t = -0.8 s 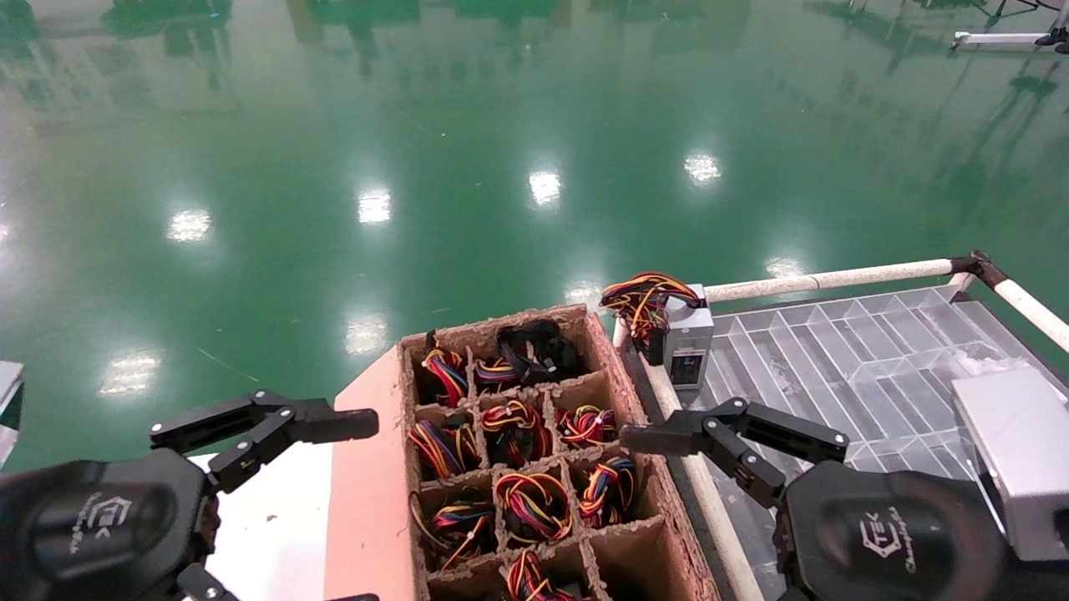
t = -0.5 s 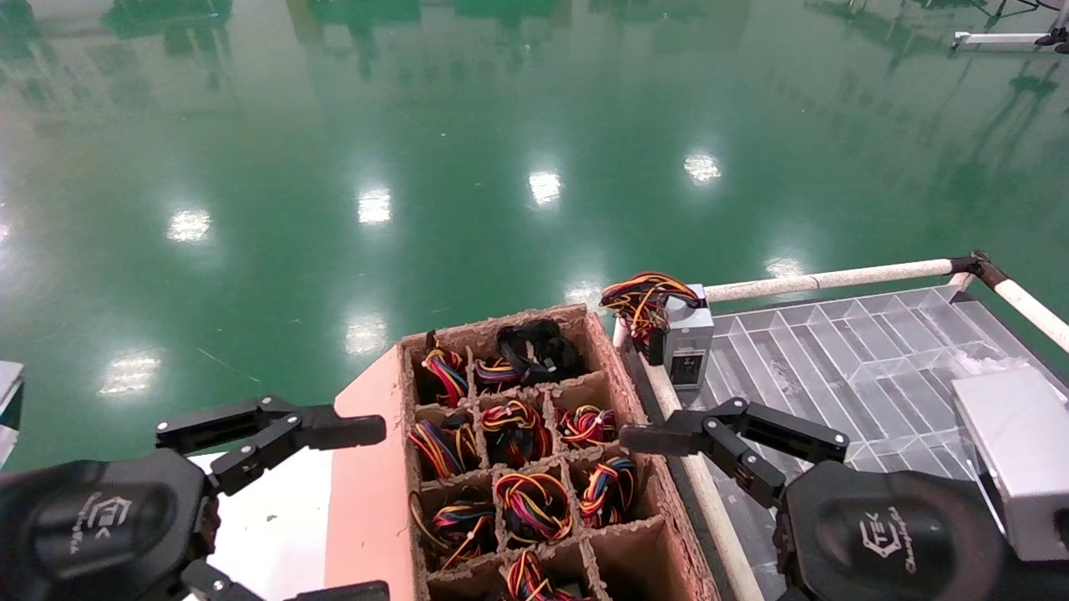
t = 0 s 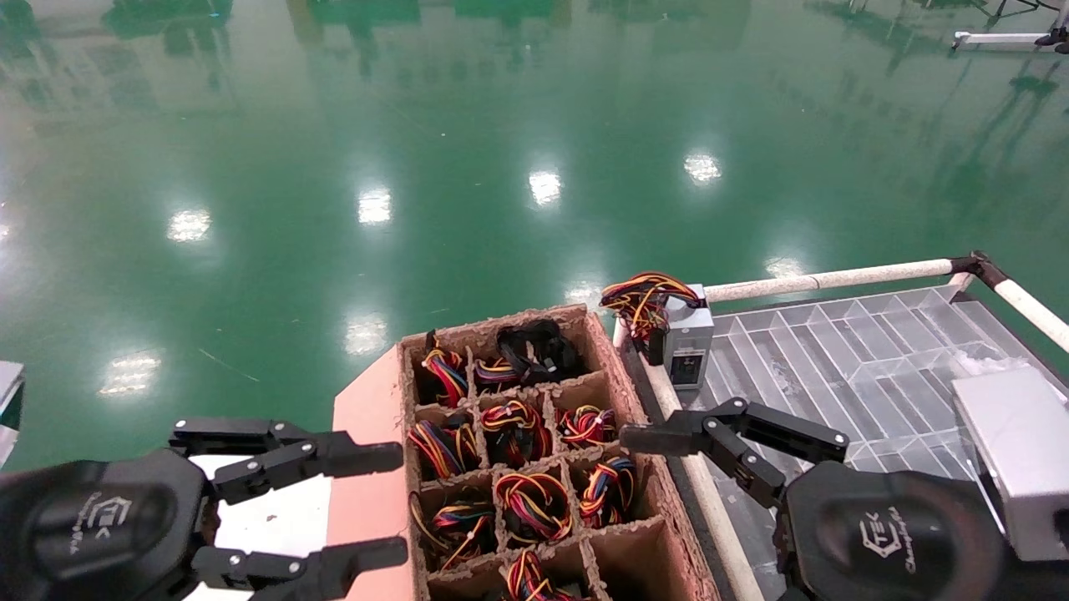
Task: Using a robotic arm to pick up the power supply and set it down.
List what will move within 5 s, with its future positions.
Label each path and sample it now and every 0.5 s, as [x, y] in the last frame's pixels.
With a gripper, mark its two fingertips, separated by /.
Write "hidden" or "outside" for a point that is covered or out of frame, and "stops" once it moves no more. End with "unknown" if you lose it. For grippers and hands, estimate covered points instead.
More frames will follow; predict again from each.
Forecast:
grey power supply with wires: [606, 509] [606, 509] [606, 509] [606, 509] [606, 509] [606, 508] [603, 503] [600, 469] [612, 339] [694, 273] [738, 305]
robot's left gripper: [396, 547]/[394, 448] [404, 510]/[404, 476] [405, 497]/[405, 488] [405, 497]/[405, 488] [405, 499]/[405, 486] [403, 520]/[402, 467] [388, 567]/[387, 435] [372, 595]/[374, 420] stops
robot's right gripper: outside/[631, 477] outside/[632, 486] [628, 590]/[628, 482] [618, 536]/[602, 449] [615, 514]/[596, 444] [615, 496]/[602, 456] [611, 476]/[607, 463] [605, 391]/[604, 386] [634, 225]/[634, 219] [739, 148]/[740, 142] [784, 237]/[784, 232]

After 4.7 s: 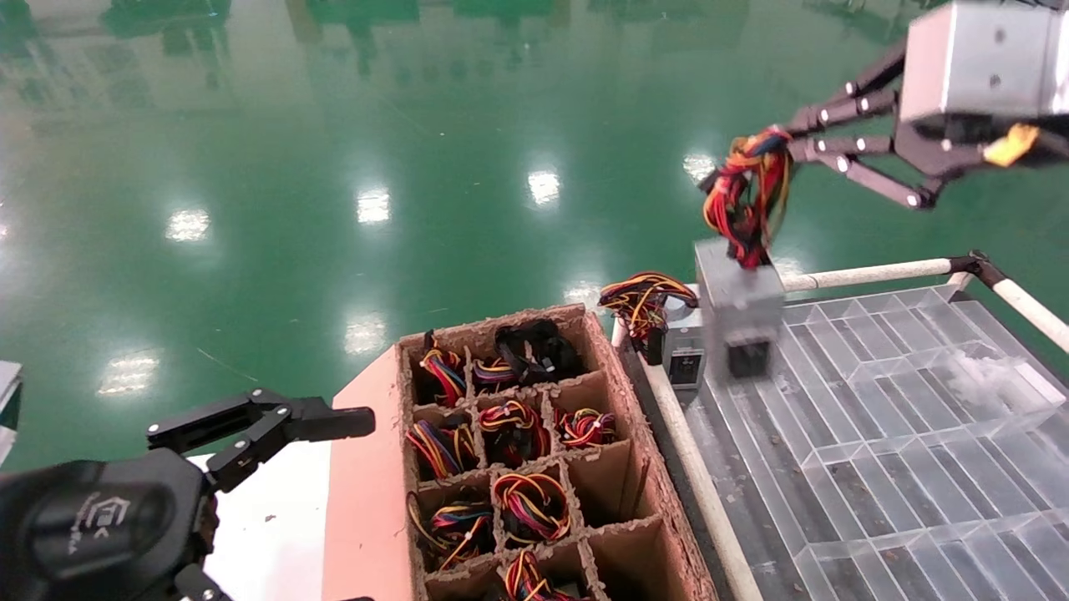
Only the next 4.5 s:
grey power supply with wires: [742, 274] [736, 325] [730, 377] [718, 381] [713, 379] [719, 386] [719, 395] [712, 403] stops
robot's right gripper: [770, 177]/[770, 171] [779, 264]/[779, 259] [752, 288]/[752, 284] [729, 294]/[729, 290] [729, 304]/[729, 299] [738, 313]/[738, 308] [746, 317]/[746, 311] [743, 324]/[745, 304] [714, 349]/[722, 298] [679, 387]/[695, 312]

